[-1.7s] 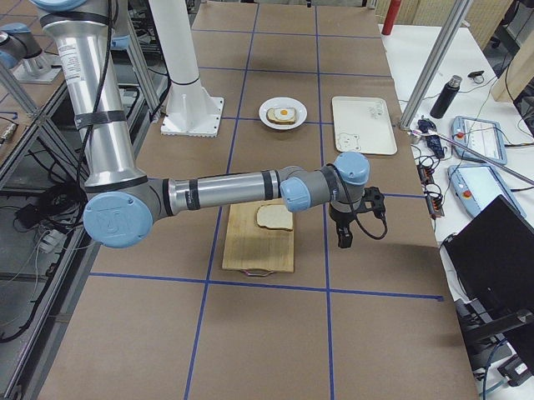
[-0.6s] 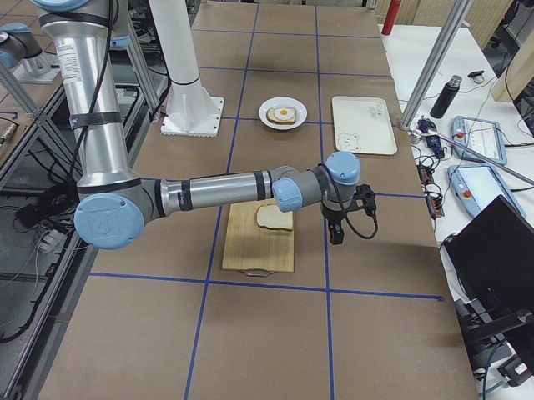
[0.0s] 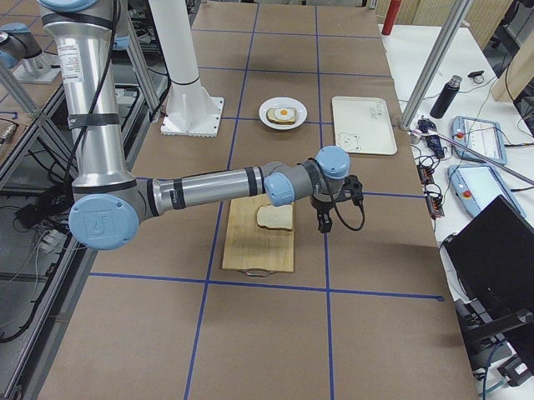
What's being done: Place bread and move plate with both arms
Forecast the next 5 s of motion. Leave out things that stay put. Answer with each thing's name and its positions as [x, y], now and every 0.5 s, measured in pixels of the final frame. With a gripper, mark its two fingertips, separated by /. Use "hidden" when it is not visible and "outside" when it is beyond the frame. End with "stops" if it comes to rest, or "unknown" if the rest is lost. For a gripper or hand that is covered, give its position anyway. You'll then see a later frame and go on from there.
robot's right gripper: [314, 204]/[320, 229] [298, 202]/[302, 226] [283, 207]/[284, 230] [280, 213]/[279, 234] [278, 216]/[278, 236] [279, 219]/[278, 237] [277, 226]/[277, 231] [274, 222]/[274, 224] [273, 218]/[273, 218] [281, 218]/[281, 224] [283, 215]/[282, 229]

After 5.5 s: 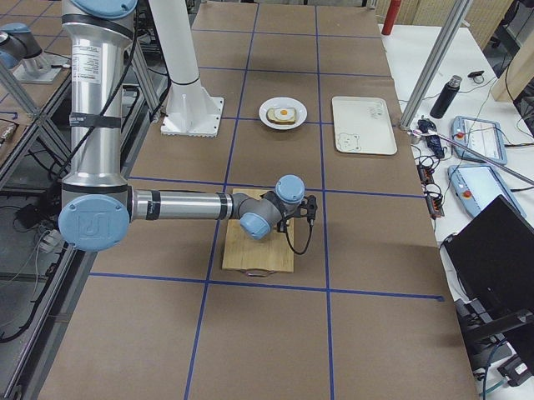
plain bread slice: [274, 212] [274, 212] [274, 212] hidden hidden hidden hidden hidden [280, 109] hidden hidden
robot's right gripper: [281, 215]/[280, 227] [280, 218]/[279, 224] [279, 222]/[279, 222] [279, 216]/[279, 216] [283, 194]/[283, 194] [298, 143]/[298, 144] [295, 112]/[295, 112] [285, 99]/[285, 99] [282, 102]/[282, 102] [284, 105]/[284, 105] [287, 104]/[286, 109]

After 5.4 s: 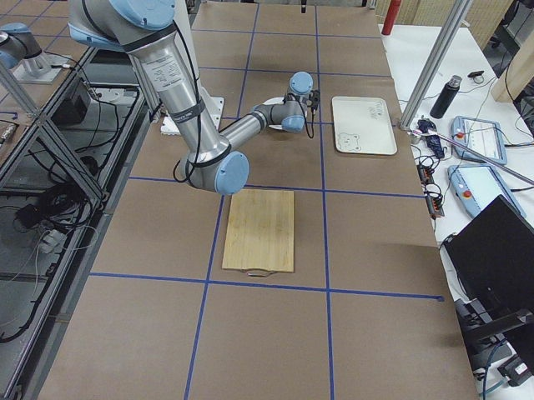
robot's left gripper: [304, 14]/[303, 16] [298, 40]/[300, 42] [291, 70]/[295, 69] [289, 82]/[294, 78] [288, 86]/[294, 82] [285, 92]/[291, 88] [281, 99]/[285, 95] [276, 102]/[279, 99] [275, 103]/[278, 101] [274, 106]/[277, 103] [273, 108]/[276, 106]
robot's right gripper: [291, 102]/[288, 118] [305, 122]/[303, 142] [311, 162]/[313, 184] [316, 194]/[321, 217] [323, 214]/[333, 237] [326, 211]/[337, 234] [326, 209]/[337, 232] [324, 208]/[335, 231] stops

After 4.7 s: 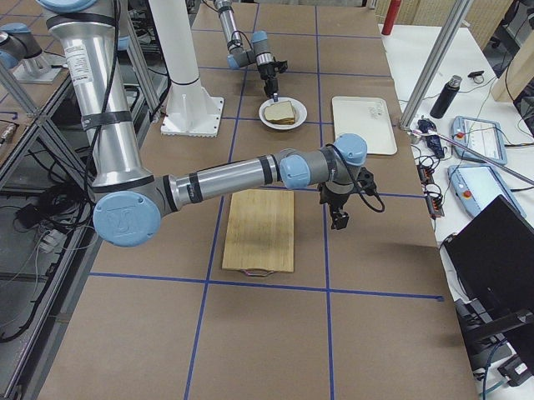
plain bread slice: [279, 111] [279, 111] [279, 111] [284, 110] [295, 107] [320, 110] [347, 113] [362, 116] [365, 119] [366, 124] [365, 127]
round white plate: [283, 113] [283, 113] [282, 113] [287, 112] [298, 109] [322, 113] [348, 115] [363, 118] [365, 122] [365, 126] [365, 129]
bread slice with fried egg: [282, 115] [282, 115] [281, 115] [286, 114] [297, 111] [321, 114] [347, 116] [362, 119] [365, 123] [365, 127] [365, 130]
robot's left gripper: [274, 107]/[277, 104] [273, 108]/[276, 106] [274, 108]/[275, 108] [275, 106]/[276, 105] [287, 104]/[287, 104] [317, 113]/[317, 113] [339, 114]/[339, 114] [343, 115]/[344, 114] [346, 119]/[346, 118] [347, 124]/[348, 123] [347, 126]/[348, 125]

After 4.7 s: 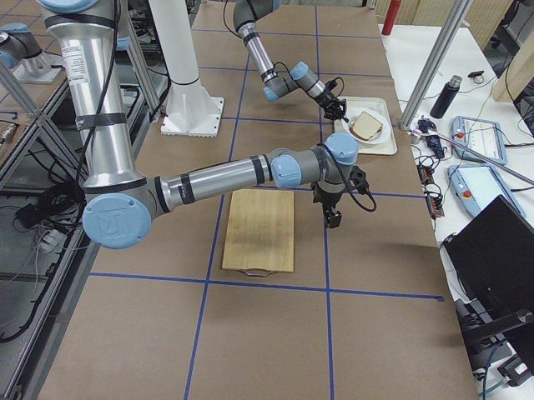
robot's left gripper: [347, 125]/[348, 124] [345, 127]/[349, 124] [321, 113]/[333, 104] [317, 99]/[328, 91] [324, 76]/[331, 72] [322, 63]/[326, 64] [324, 36]/[324, 43] [324, 5]/[322, 13] outside/[305, 0] outside outside/[300, 0]
robot's right gripper: [317, 204]/[328, 227] [316, 204]/[327, 227] [316, 203]/[327, 226] [316, 201]/[328, 223] [317, 203]/[327, 225] [320, 200]/[330, 223] [333, 202]/[344, 225] [346, 209]/[357, 233] [344, 206]/[353, 231] [337, 205]/[345, 229] [328, 203]/[337, 225]

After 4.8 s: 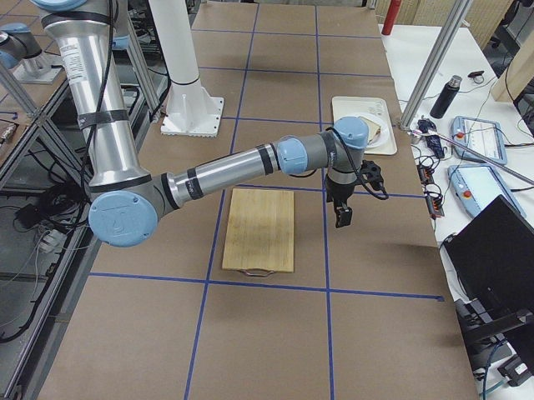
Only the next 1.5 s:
robot's right gripper: [331, 203]/[340, 227] [324, 202]/[334, 224] [322, 206]/[331, 229] [321, 211]/[330, 233]

